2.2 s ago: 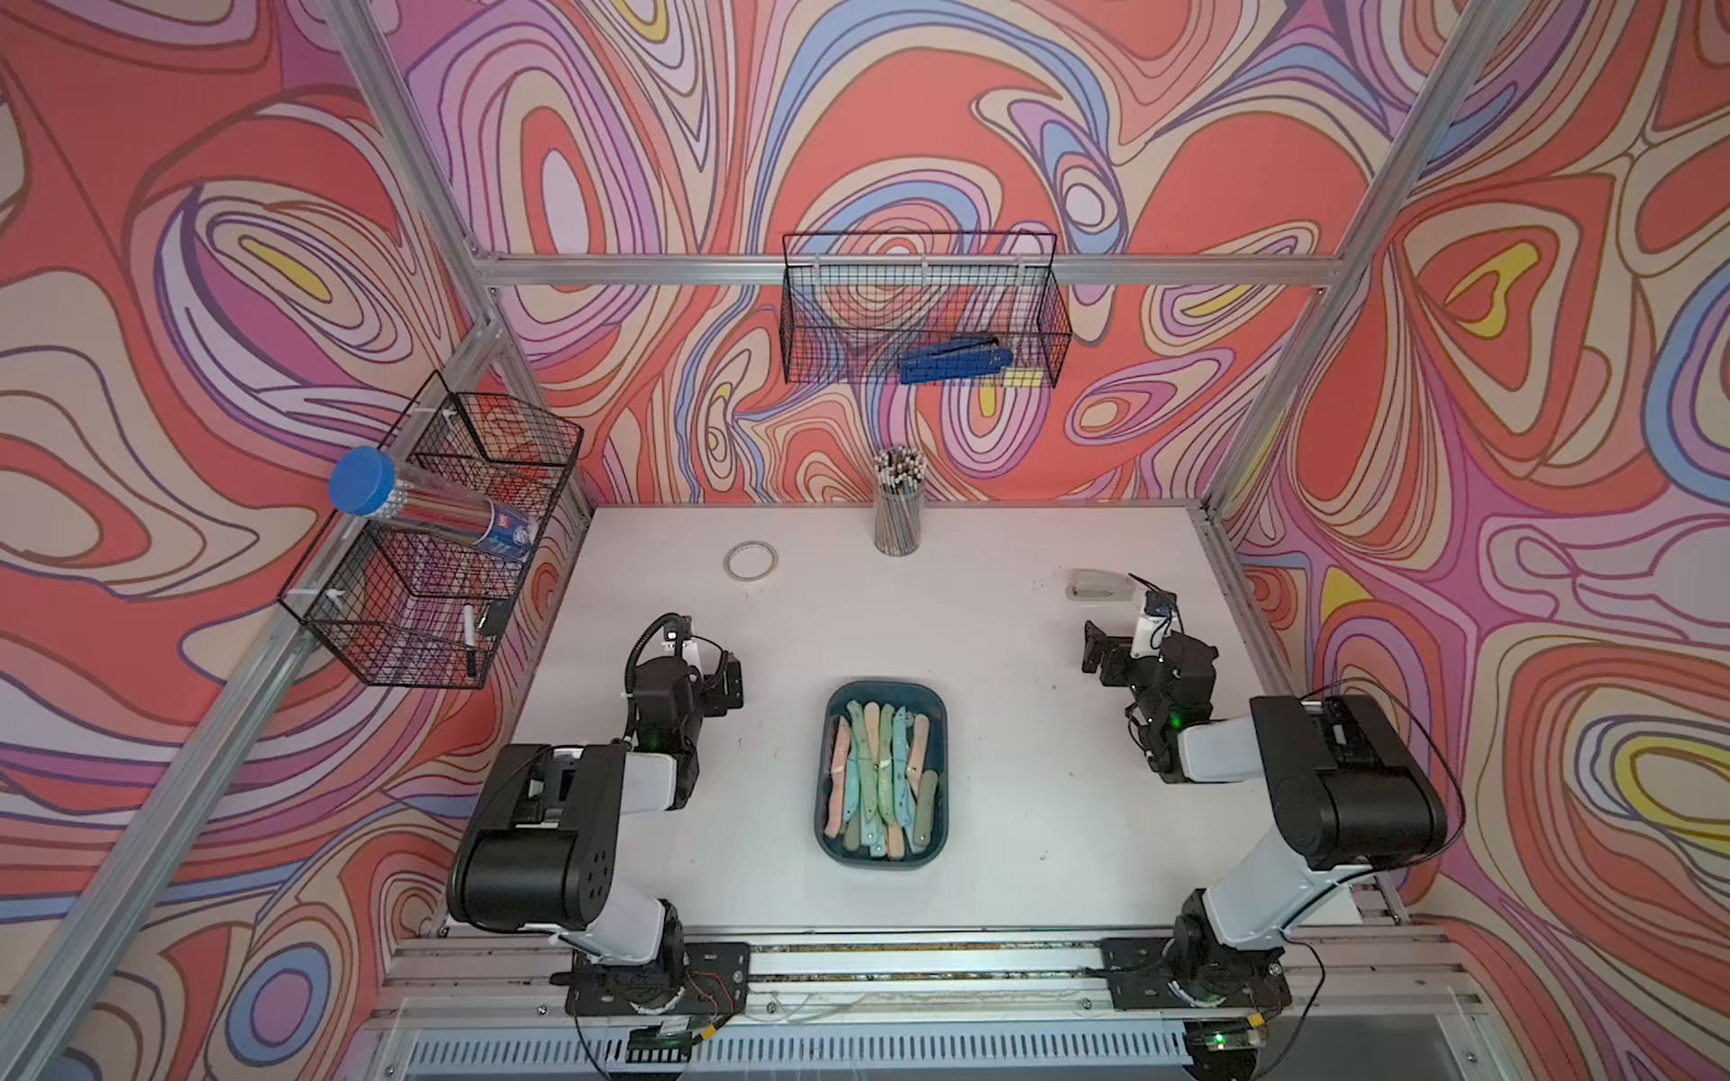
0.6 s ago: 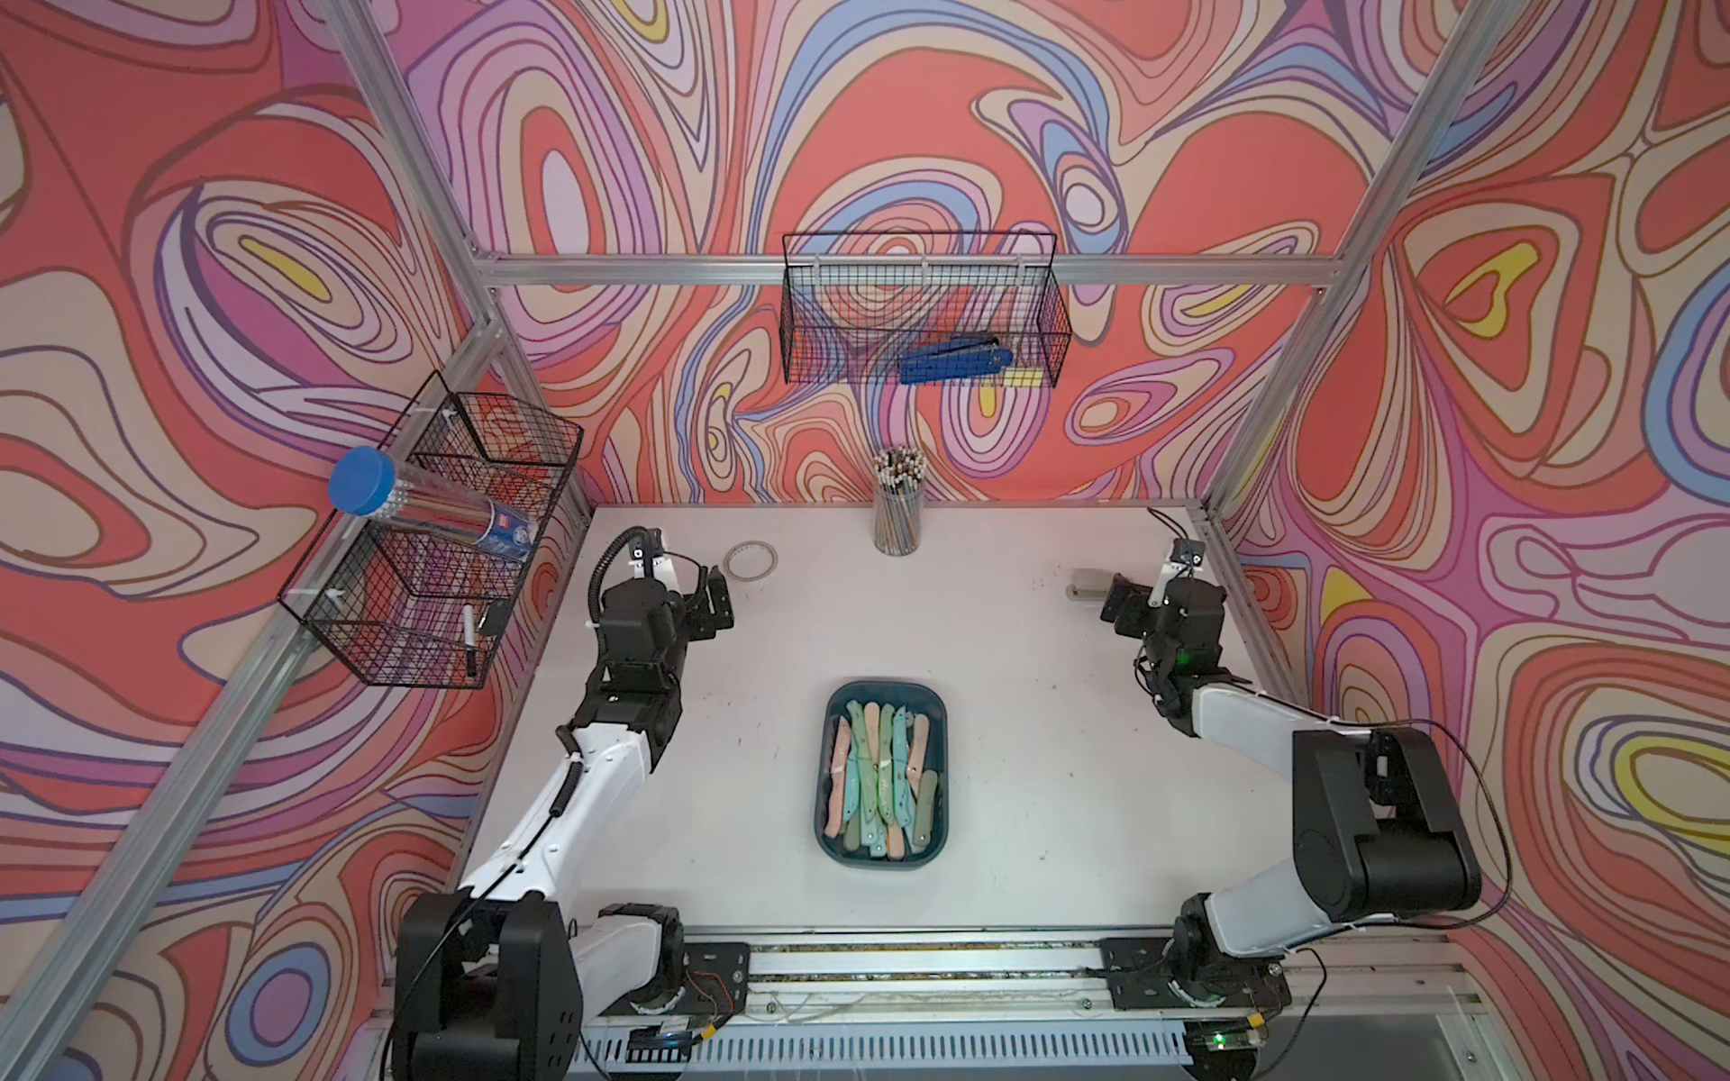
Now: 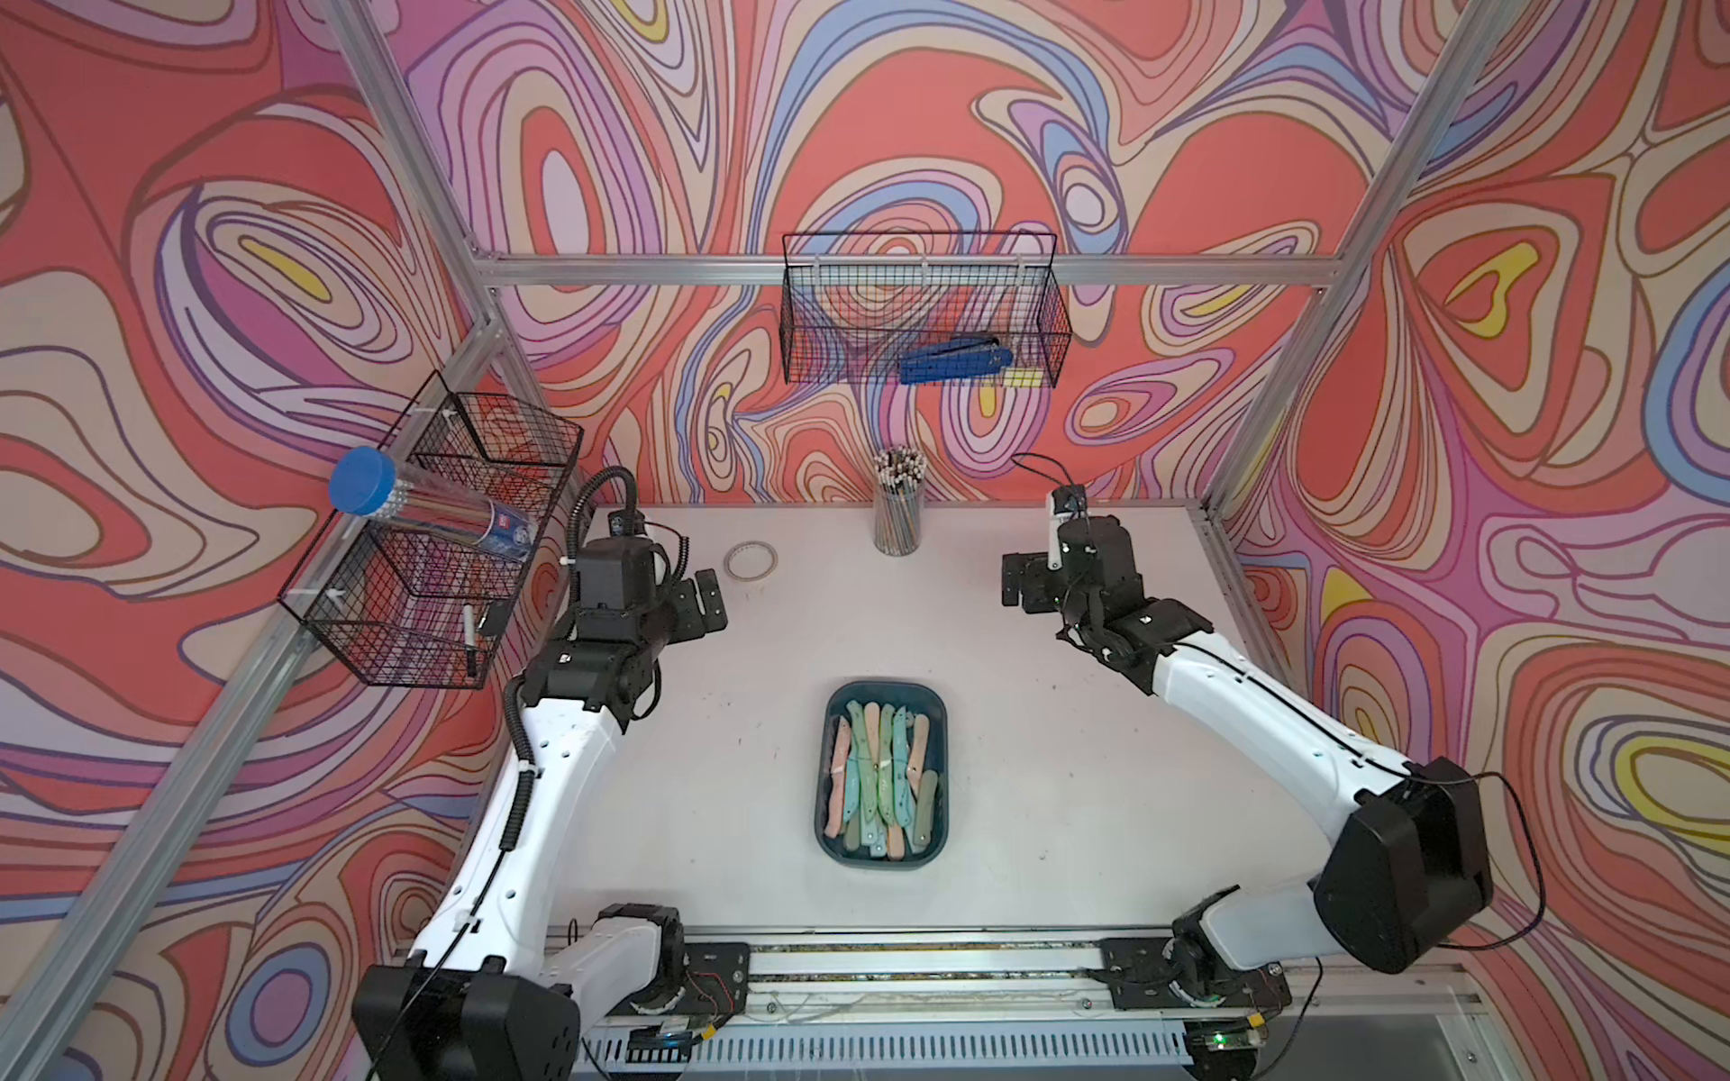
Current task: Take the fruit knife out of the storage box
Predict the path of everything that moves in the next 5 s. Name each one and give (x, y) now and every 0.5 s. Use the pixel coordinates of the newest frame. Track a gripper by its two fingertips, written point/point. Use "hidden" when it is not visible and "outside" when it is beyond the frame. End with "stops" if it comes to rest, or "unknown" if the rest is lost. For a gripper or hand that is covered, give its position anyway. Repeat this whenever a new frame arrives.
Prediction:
light green fruit knife: (887, 762) (887, 762) (887, 762) (887, 762) (887, 762) (887, 762) (887, 759) (891, 740) (955, 690) (967, 678) (967, 677)
robot's left gripper: (637, 600)/(714, 584) (679, 639)/(749, 626) (687, 640)/(755, 626) (683, 642)/(752, 627) (709, 663)/(774, 656) (739, 683)/(794, 688) (725, 685)/(785, 687) (727, 686)/(787, 687) (740, 690)/(797, 692) (751, 697)/(810, 699) (755, 701)/(817, 707)
robot's right gripper: (1003, 561)/(1072, 556) (888, 645)/(948, 627) (841, 723)/(880, 718) (856, 771)/(889, 767) (855, 774)/(884, 772) (859, 776)/(877, 774) (861, 772)/(874, 770) (863, 746)/(876, 745) (957, 692)/(970, 693) (972, 700)/(983, 700) (965, 685)/(977, 685)

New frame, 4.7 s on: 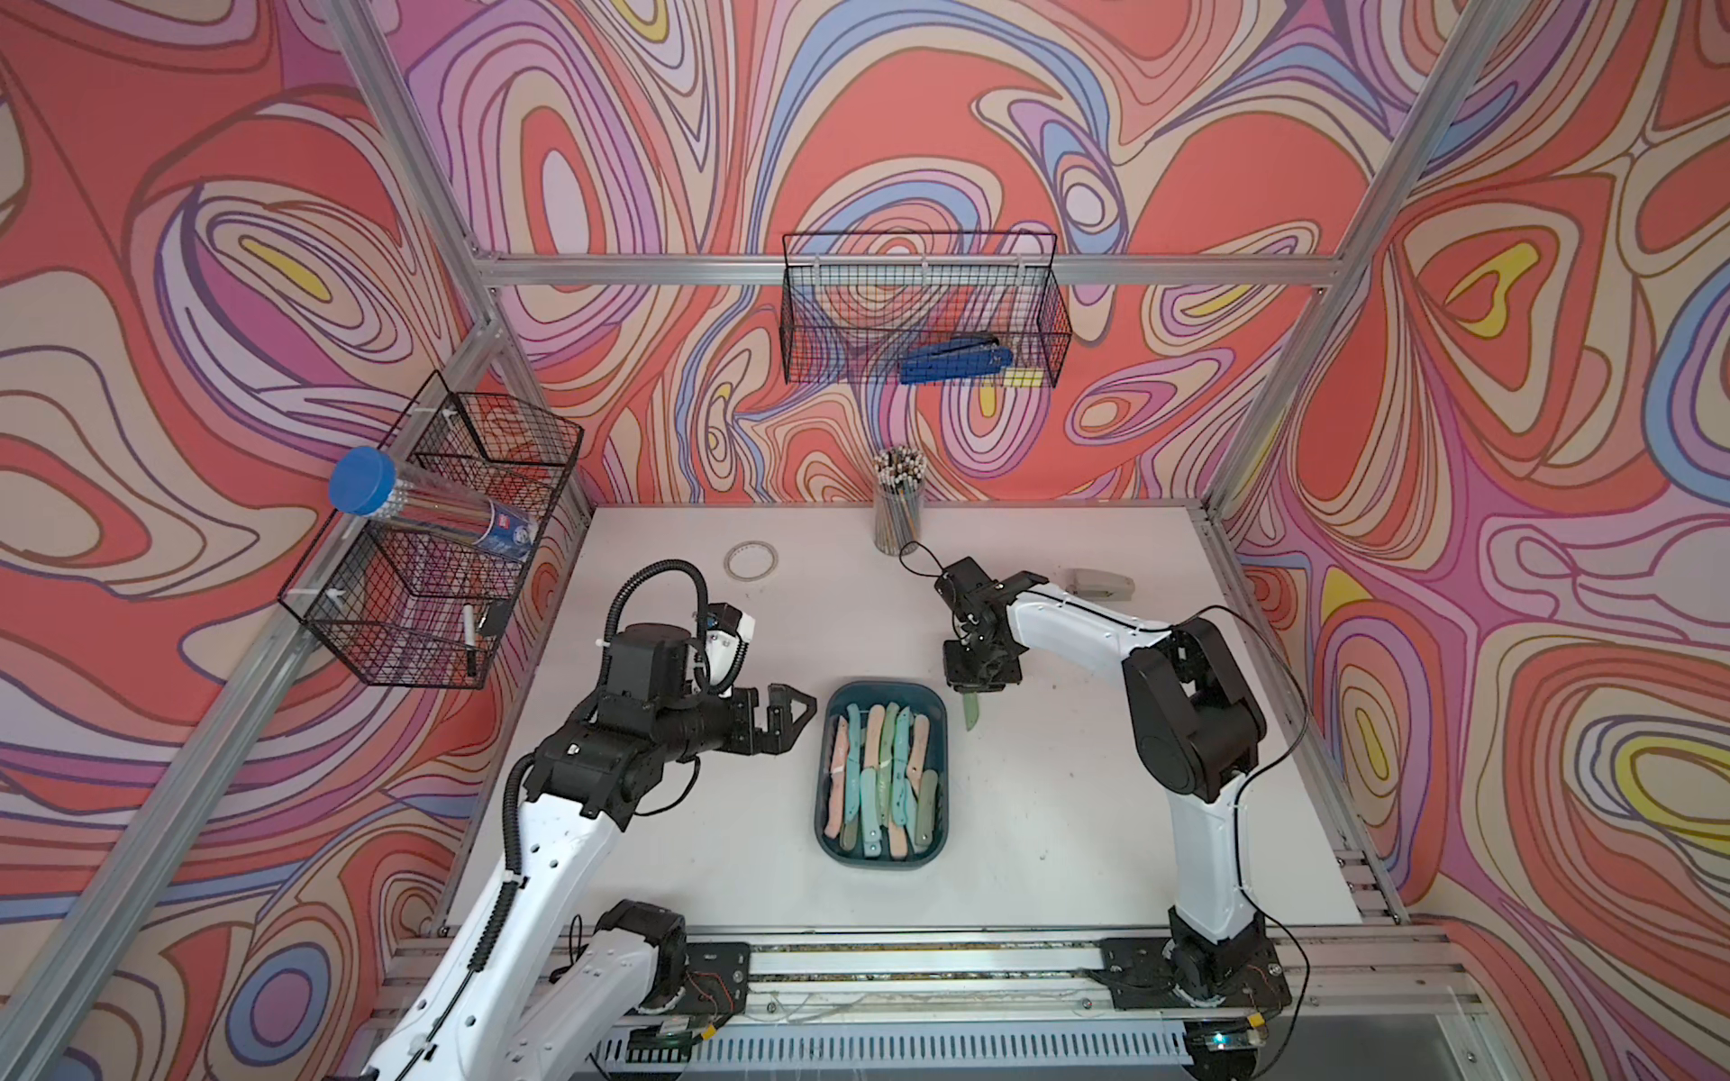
light green fruit knife: (884, 768) (884, 768) (884, 768) (884, 768) (884, 768) (884, 768) (884, 768) (888, 752) (956, 688) (979, 677) (985, 668)
robot's right gripper: (963, 689)/(975, 689) (966, 685)/(978, 685) (961, 682)/(983, 682) (896, 684)/(921, 682) (876, 750)/(899, 749) (876, 761)/(894, 759) (876, 759)/(883, 758) (875, 745)/(882, 744) (929, 677)/(935, 678) (975, 672)/(980, 672) (975, 666)/(980, 667)

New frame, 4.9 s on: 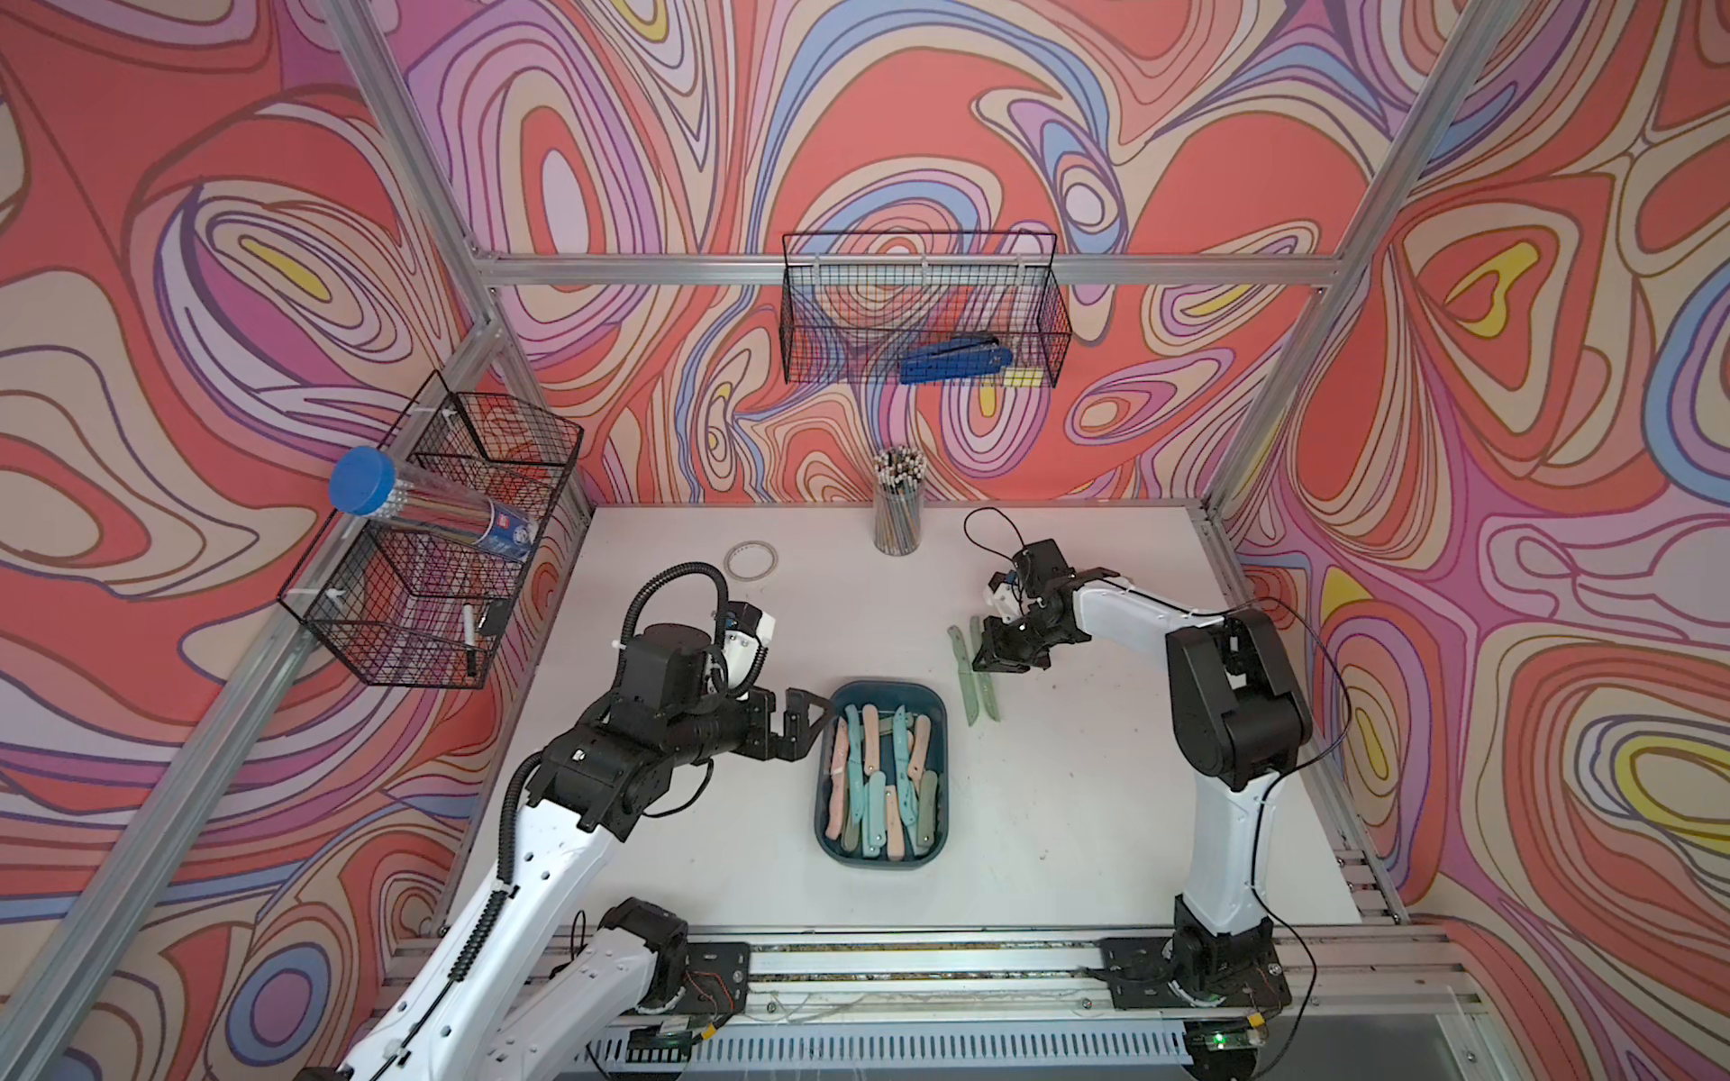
peach folding fruit knife: (870, 740) (870, 740) (870, 740) (870, 740) (870, 740) (870, 740) (870, 740) (876, 740) (878, 740) (885, 729) (904, 702)
robot's right gripper: (974, 668)/(979, 668) (979, 666)/(984, 667) (983, 665)/(992, 668) (982, 664)/(998, 669) (920, 648)/(944, 647) (861, 735)/(886, 731) (865, 745)/(885, 743) (867, 747)/(887, 746) (868, 745)/(883, 743) (873, 738)/(888, 736) (889, 709)/(904, 707)

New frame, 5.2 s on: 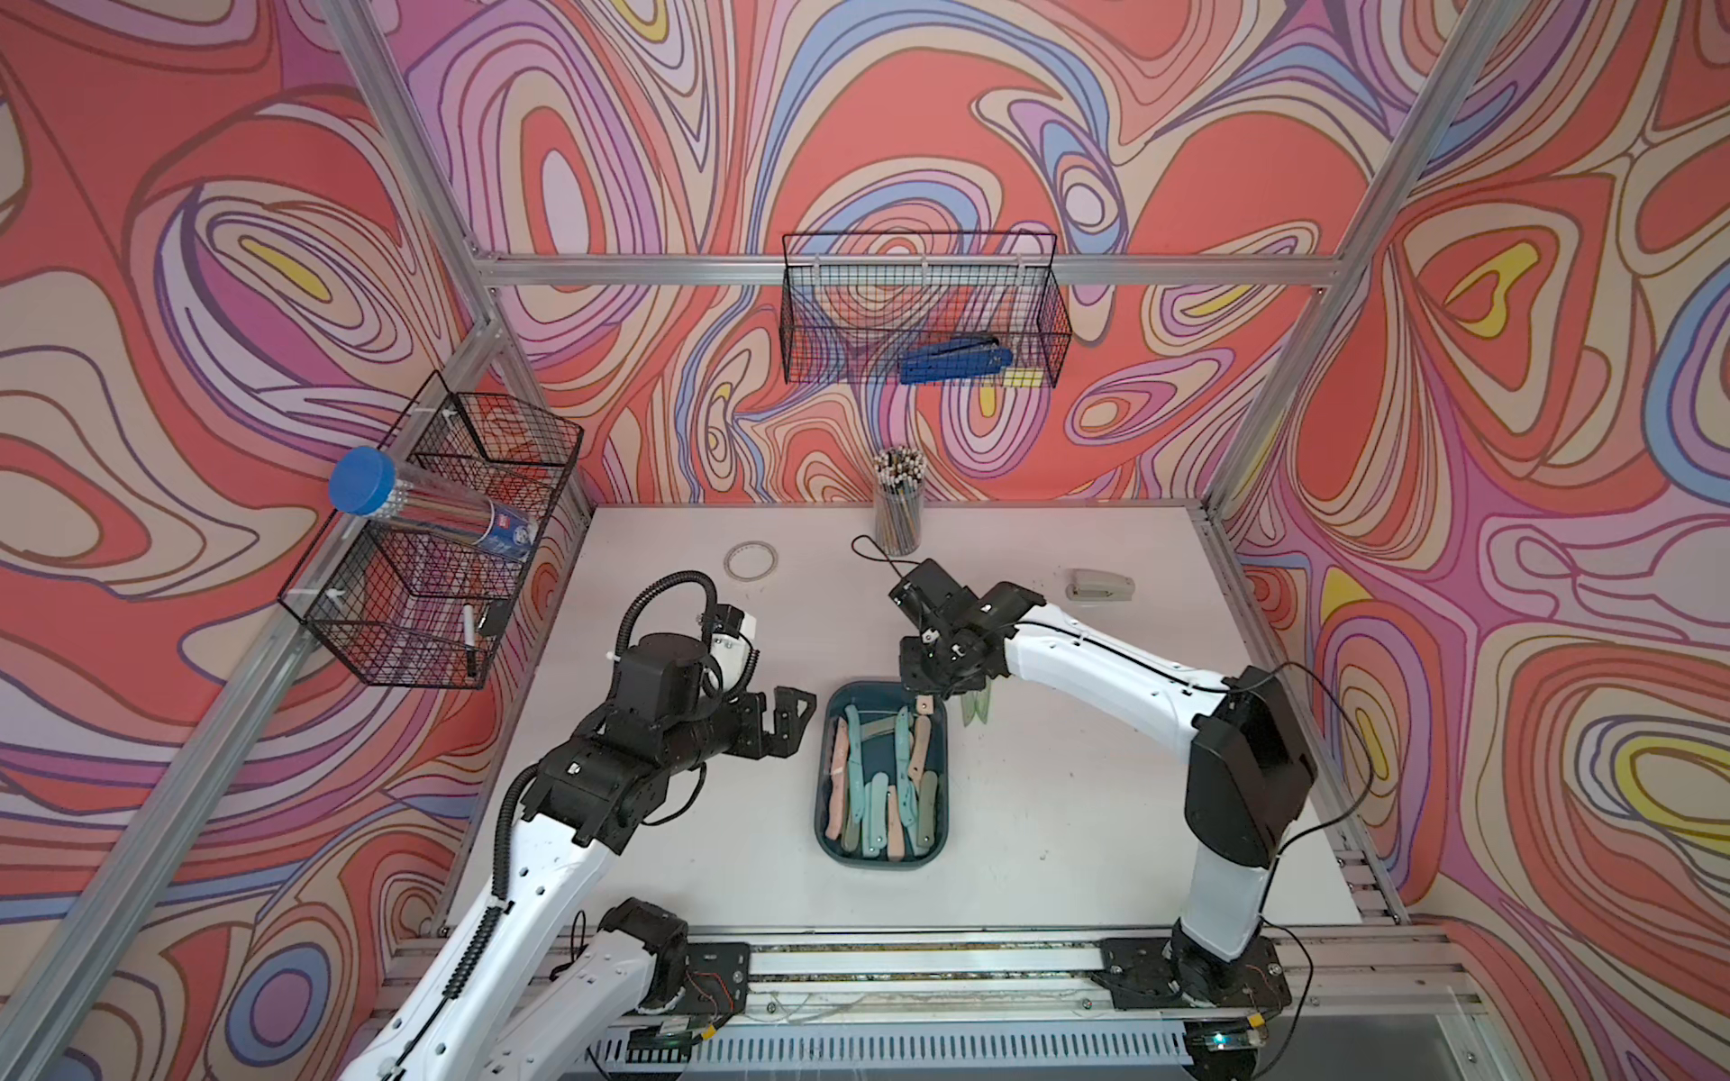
peach folding fruit knife: (925, 678) (1030, 657) (1016, 676) stops
robot's left gripper: (748, 692)/(815, 701) (750, 694)/(817, 702) (751, 694)/(818, 703) (751, 694)/(818, 702) (749, 694)/(816, 702) (751, 703)/(821, 710) (824, 722)/(887, 739) (860, 735)/(887, 739) (849, 744)/(876, 744) (851, 758)/(868, 759) (863, 759)/(869, 759)
robot's right gripper: (914, 680)/(929, 680) (1019, 659)/(1033, 662) (1006, 683)/(1019, 686) (1001, 676)/(1016, 679) (998, 675)/(1017, 679) (1000, 659)/(1035, 666) stops

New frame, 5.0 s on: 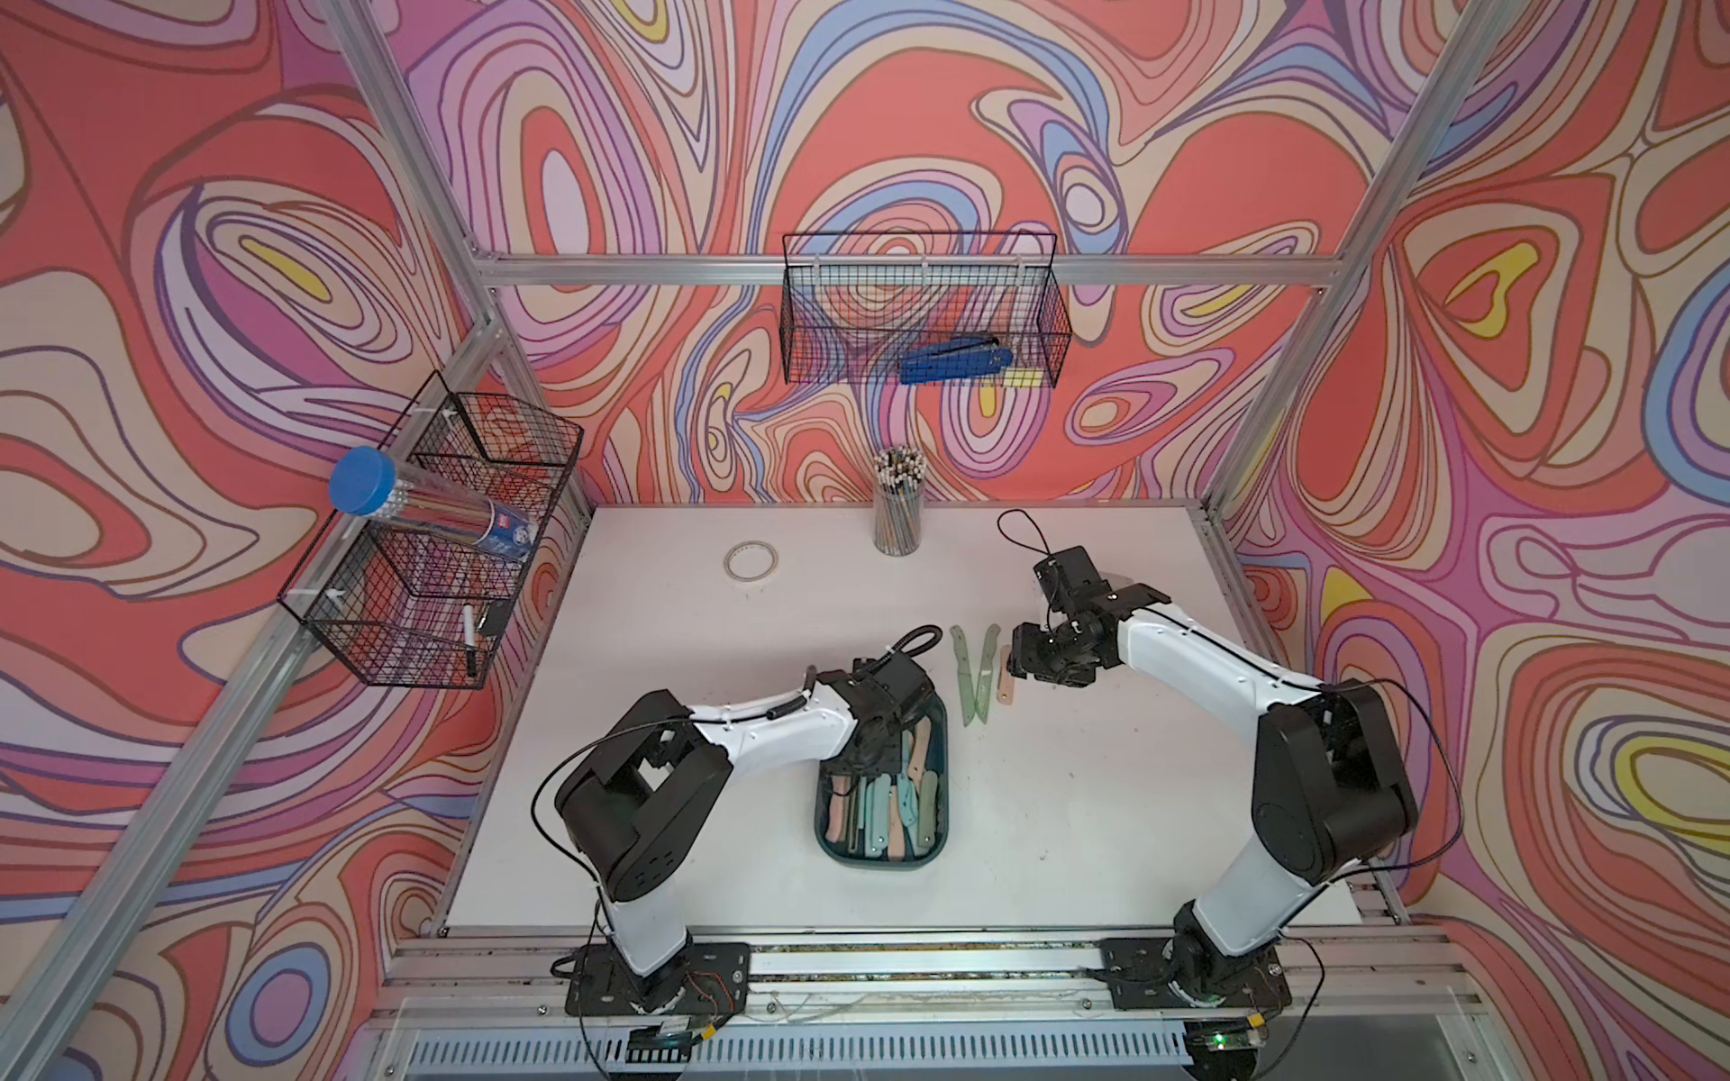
teal fruit knife: (865, 770) (876, 754) (816, 689) (801, 699) (791, 709) (784, 720) stops
robot's left gripper: (863, 758)/(870, 759) (878, 730)/(886, 730) (816, 668)/(824, 667) (797, 681)/(804, 680) (794, 708)/(800, 707) (782, 714)/(789, 713) (767, 714)/(787, 711) (744, 666)/(768, 663) (727, 666)/(788, 663) (734, 661)/(803, 664) (732, 659)/(803, 662)
robot's right gripper: (1009, 666)/(1045, 673) (1009, 666)/(1044, 673) (1006, 666)/(1041, 673) (1003, 666)/(1038, 673) (999, 669)/(1033, 676) (996, 669)/(1030, 677) (995, 668)/(1029, 676) (941, 675)/(977, 674) (868, 723)/(905, 717) (882, 737)/(910, 732) (889, 748)/(911, 744)

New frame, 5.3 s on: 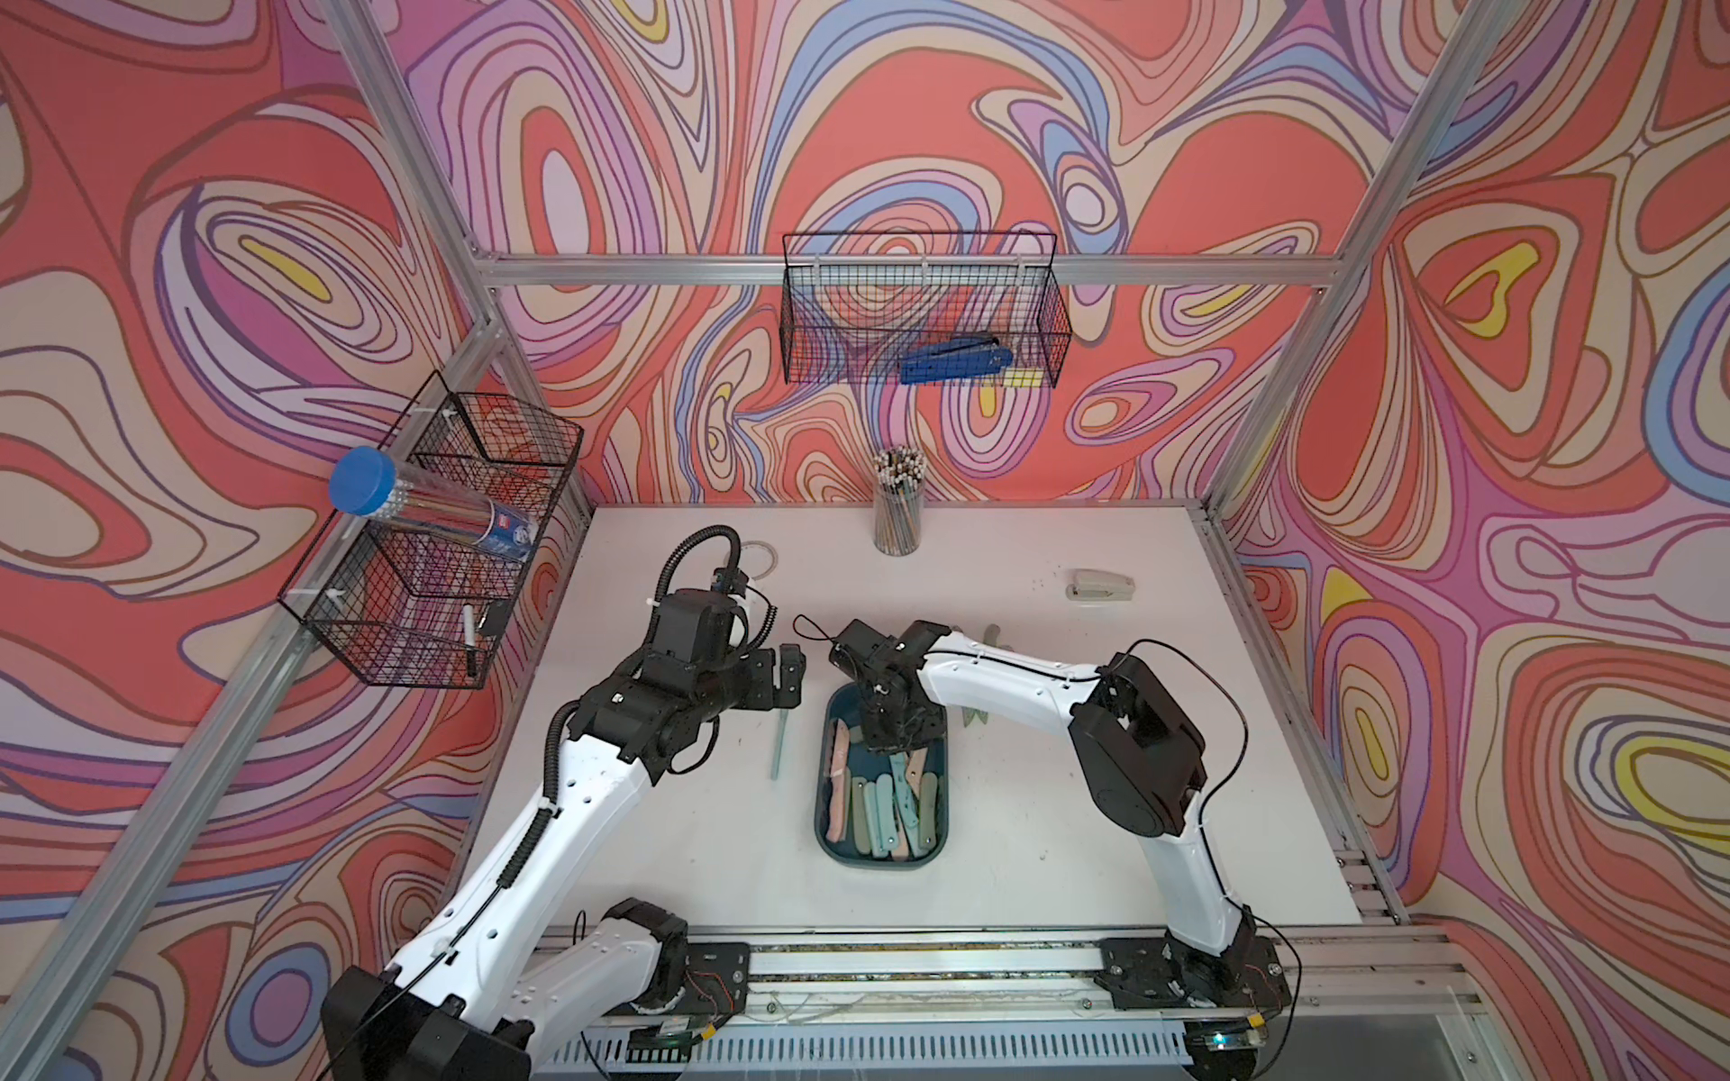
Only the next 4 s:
teal fruit knife: (900, 768) (906, 748) (913, 728) (961, 702) (1030, 683) stops
robot's left gripper: (732, 658)/(804, 662) (731, 658)/(804, 661) (747, 660)/(816, 667) (771, 659)/(835, 670) (781, 664)/(843, 675) (782, 664)/(843, 675) (780, 663)/(842, 674) (777, 670)/(838, 687) (780, 672)/(840, 689)
robot's right gripper: (888, 749)/(902, 746) (883, 742)/(895, 740) (878, 713)/(891, 711) (956, 661)/(968, 662) (1026, 663)/(1038, 664) (1023, 660)/(1038, 661) (1020, 656)/(1046, 658) (938, 676)/(967, 674) (877, 752)/(905, 746)

